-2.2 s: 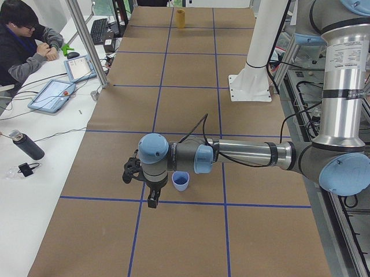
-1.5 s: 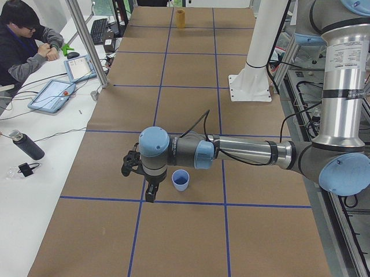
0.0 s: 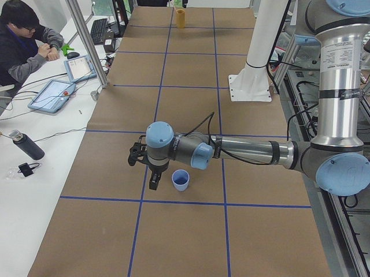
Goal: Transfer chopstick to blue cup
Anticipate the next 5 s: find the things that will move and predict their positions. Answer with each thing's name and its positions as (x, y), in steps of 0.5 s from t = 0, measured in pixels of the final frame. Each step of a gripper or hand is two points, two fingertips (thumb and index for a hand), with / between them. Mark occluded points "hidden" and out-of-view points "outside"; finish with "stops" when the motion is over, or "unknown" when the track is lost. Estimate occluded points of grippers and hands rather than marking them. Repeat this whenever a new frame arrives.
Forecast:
blue cup: (180, 181) (180, 181) (180, 181) (180, 181) (180, 181) hidden hidden hidden (179, 78) (183, 79) (186, 80)
hand on the left: (49, 45)/(51, 49) (49, 45)/(51, 49) (42, 39)/(45, 42) (31, 30)/(35, 29) (21, 21)/(26, 18) (21, 21)/(26, 18) (23, 23)/(27, 20) (34, 32)/(38, 30) (45, 40)/(49, 39) (46, 41)/(50, 42) (47, 43)/(52, 44)
robot's left gripper: (154, 187)/(161, 168) (166, 193)/(171, 174) (170, 200)/(176, 183) (173, 197)/(177, 185) (174, 184)/(175, 183) (168, 158)/(168, 157) (157, 117)/(157, 116) (166, 88)/(166, 87) (179, 81)/(179, 80) (186, 81)/(186, 81) (186, 82)/(186, 77)

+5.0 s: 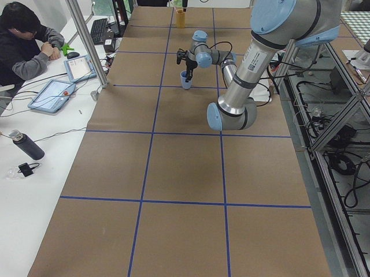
robot's left gripper: (186, 82)/(186, 78) (179, 77)/(180, 66) (155, 92)/(159, 80) (125, 149)/(137, 135) (119, 194)/(135, 177) (122, 199)/(138, 181) stops
robot's right gripper: (184, 12)/(184, 8) (184, 12)/(184, 8) (184, 11)/(183, 6) (184, 7)/(183, 2) (180, 4)/outside (172, 6)/(173, 1) (171, 7)/(172, 3) (171, 6)/(171, 6) outside outside outside

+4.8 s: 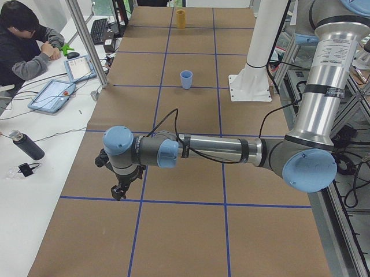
pink chopstick: hidden hidden (167, 22) (169, 40) (174, 49) (178, 57) (182, 65) (183, 70) stops
robot's left gripper: (124, 197)/(139, 179) (130, 200)/(141, 180) (140, 199)/(144, 178) (140, 199)/(145, 178) (141, 199)/(145, 178) (141, 199)/(145, 178) (141, 199)/(145, 178) (141, 199)/(145, 177) (141, 198)/(145, 177) (145, 201)/(148, 180) (151, 203)/(153, 182)
robot's right gripper: outside outside (158, 9)/(158, 9) (159, 26)/(160, 26) (166, 40)/(167, 39) (170, 46)/(171, 45) (175, 52)/(176, 51) (173, 53)/(178, 49) (162, 40)/(166, 33) (157, 16)/(157, 10) (172, 11)/(171, 5)

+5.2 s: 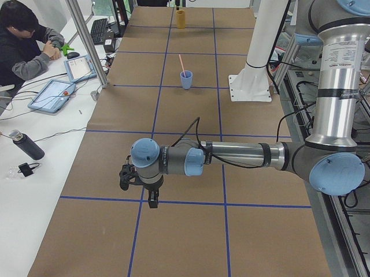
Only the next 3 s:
robot's left gripper: (155, 204)/(157, 182) (158, 203)/(159, 182) (160, 201)/(161, 180) stops

